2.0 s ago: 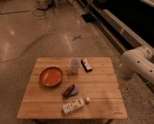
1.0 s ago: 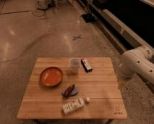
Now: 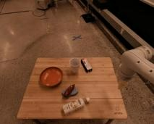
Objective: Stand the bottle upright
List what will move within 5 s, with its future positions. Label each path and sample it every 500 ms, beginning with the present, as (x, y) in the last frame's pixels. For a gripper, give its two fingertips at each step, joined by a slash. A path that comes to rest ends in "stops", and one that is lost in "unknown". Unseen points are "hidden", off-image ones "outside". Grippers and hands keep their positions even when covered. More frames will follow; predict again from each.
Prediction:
robot's right gripper: (118, 88)/(115, 73) (118, 88)/(115, 73) (116, 87)/(112, 73) (105, 91)/(99, 78) (99, 95)/(94, 84) (97, 99)/(92, 87) (97, 100)/(92, 88) (95, 101)/(90, 89) (90, 104)/(85, 91) (85, 106)/(80, 93) (80, 104)/(78, 97)

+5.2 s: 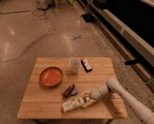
white labeled bottle: (75, 104) (80, 98) (85, 92) (89, 84) (94, 79) (98, 79) (100, 83) (99, 87) (97, 90) (97, 91) (96, 91)
robot's right gripper: (80, 102)/(79, 99) (84, 95)/(84, 94) (89, 87)/(89, 86) (93, 78)/(93, 77) (98, 72)/(97, 72) (101, 72)/(100, 71) (102, 76)/(101, 75) (101, 82)/(99, 80) (104, 88)/(94, 79) (104, 93)/(90, 81) (103, 93)/(88, 81)

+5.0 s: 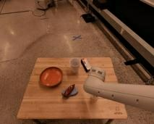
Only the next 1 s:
robot's right gripper: (103, 93)/(88, 81) (104, 91)/(90, 78) (109, 89)/(96, 76)

